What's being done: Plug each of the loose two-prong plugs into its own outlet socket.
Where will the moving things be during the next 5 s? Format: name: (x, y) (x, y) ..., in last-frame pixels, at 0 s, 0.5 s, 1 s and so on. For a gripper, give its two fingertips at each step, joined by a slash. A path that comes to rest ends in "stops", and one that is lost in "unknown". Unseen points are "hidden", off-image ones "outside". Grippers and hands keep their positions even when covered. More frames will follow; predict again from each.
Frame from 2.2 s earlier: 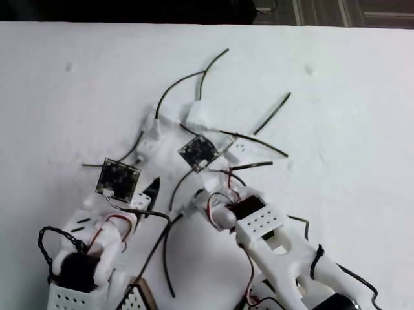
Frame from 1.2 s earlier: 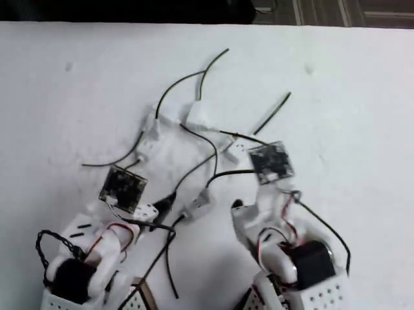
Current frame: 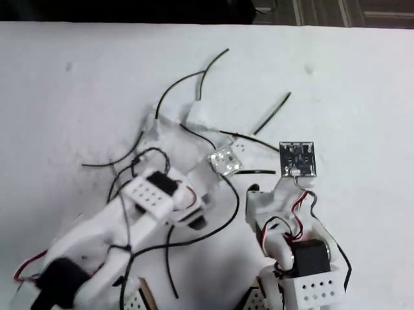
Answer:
white socket with inserted plug and black cords: (198, 205) (193, 197) (190, 184) (168, 142) (164, 151) stops
white two-prong plug with black cord: (226, 145) (226, 145) hidden (226, 145) (226, 145) (226, 145) (226, 145) (207, 180) (198, 186) (189, 192) (182, 197)
left gripper: (188, 196)/(204, 223) (188, 191)/(201, 205) (184, 180)/(198, 193) (162, 134)/(176, 147) (167, 141)/(184, 159) (184, 149)/(201, 172) (193, 154)/(204, 168) (179, 183)/(184, 195) (152, 189)/(159, 199) (125, 196)/(134, 203) (103, 202)/(114, 207)
right gripper: (254, 185)/(273, 185) (254, 185)/(273, 185) (254, 185)/(273, 185) (254, 185)/(273, 185) (254, 185)/(273, 185) (254, 185)/(273, 185) (254, 185)/(273, 185) (254, 185)/(273, 185) (241, 197)/(255, 190) (227, 208)/(238, 196) (211, 216)/(217, 199)

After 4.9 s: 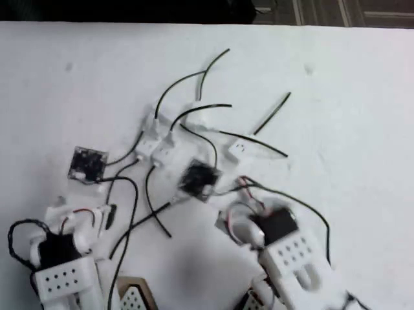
white two-prong plug with black cord: (182, 197) (182, 197) (182, 197) hidden hidden hidden hidden (191, 195) (194, 194) (197, 197) (200, 200)
right gripper: (217, 218)/(224, 200) (190, 210)/(192, 193) (180, 209)/(182, 192) (177, 207)/(179, 193) (177, 211)/(178, 199) (178, 222)/(178, 212) (181, 215)/(183, 205) (184, 204)/(188, 193) (188, 198)/(193, 187) (191, 200)/(195, 189) (196, 205)/(201, 194)

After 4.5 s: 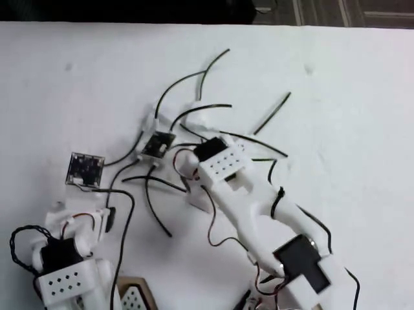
white two-prong plug with black cord: (197, 197) (200, 200) (206, 197) (203, 197) (201, 196) (199, 194) (199, 188) (193, 180) (186, 194) (179, 207) (183, 208)
left gripper: (103, 203)/(115, 209) (103, 203)/(115, 209) (103, 203)/(115, 209) (103, 203)/(115, 209) (103, 203)/(115, 209) (103, 203)/(115, 209) (103, 203)/(114, 208) (108, 201)/(119, 207) (132, 192)/(147, 208) (156, 183)/(174, 208) (167, 171)/(194, 200)
right gripper: (191, 200)/(195, 189) (196, 205)/(201, 194) (199, 200)/(204, 190) (196, 200)/(201, 189) (195, 199)/(200, 189) (194, 198)/(199, 187) (193, 192)/(198, 182) (189, 185)/(195, 175) (184, 196)/(192, 186) (180, 207)/(189, 198) (187, 204)/(198, 195)

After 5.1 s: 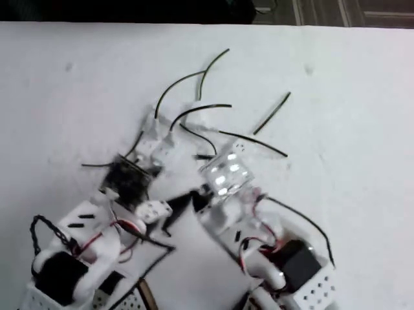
white socket with straight black cord: (239, 149) (239, 149) (239, 149) (239, 150) (238, 151) (225, 147) (186, 165) (148, 181) (128, 190) stops
white two-prong plug with black cord: (189, 202) (262, 168) (315, 153) (332, 155) (332, 155) (332, 155) (333, 154) (331, 151) (326, 149) (323, 151) (323, 151)
left gripper: (161, 168)/(192, 194) (156, 156)/(188, 170) (198, 153)/(217, 170) (229, 144)/(246, 161) (233, 146)/(244, 161) (219, 143)/(229, 160) (181, 160)/(192, 176) (146, 176)/(159, 192) (124, 185)/(139, 203) (117, 188)/(130, 206) (118, 176)/(132, 199)
right gripper: (193, 196)/(205, 187) (258, 158)/(270, 159) (309, 144)/(321, 148) (327, 145)/(337, 150) (328, 145)/(338, 150) (328, 145)/(338, 150) (329, 143)/(339, 148) (327, 140)/(336, 145) (321, 138)/(331, 143) (319, 141)/(328, 145) (319, 141)/(328, 145)

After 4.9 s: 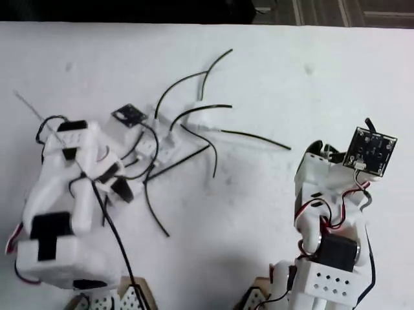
white socket with inserted plug and black cords: (164, 152) (166, 151) (176, 151) (182, 151) stops
white socket with straight black cord: (128, 190) (130, 185) (166, 194) (189, 204) (191, 212) (191, 212) (191, 212) hidden hidden hidden hidden
white two-prong plug with black cord: (323, 151) (323, 151) (323, 151) (319, 151) (295, 157) (226, 188) (191, 207) (183, 206) hidden hidden hidden
white socket with inserted plug and black cords: (149, 143) (152, 141) (156, 140) stops
left gripper: (117, 176)/(131, 199) (127, 175)/(135, 196) (163, 187)/(174, 204) (185, 195)/(200, 211) (175, 194)/(195, 209) (128, 189)/(146, 197) (105, 200)/(121, 206) stops
right gripper: (319, 141)/(328, 145) (319, 141)/(328, 145) (319, 141)/(328, 145) (315, 141)/(324, 145) (289, 149)/(301, 150) (218, 184)/(230, 179) (183, 203)/(195, 197) (175, 202)/(185, 197) (175, 204)/(185, 198) (175, 206)/(185, 199) (175, 208)/(184, 201)

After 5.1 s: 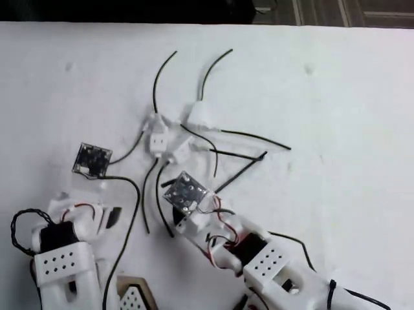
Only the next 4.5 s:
white socket with inserted plug and black cords: (182, 151) (182, 151) (182, 151) (182, 151) (182, 151) (182, 151) (182, 151) (182, 151) (172, 155) (171, 155)
white two-prong plug with black cord: hidden hidden hidden hidden hidden hidden hidden (187, 183) (177, 141) (175, 138)
right gripper: (175, 209)/(184, 201) (177, 217)/(188, 208) (181, 224)/(192, 201) (184, 231)/(197, 187) (207, 233)/(216, 179) (207, 234)/(213, 177) (200, 228)/(208, 199) (198, 214)/(205, 195) (195, 184)/(205, 168) (200, 152)/(212, 138)

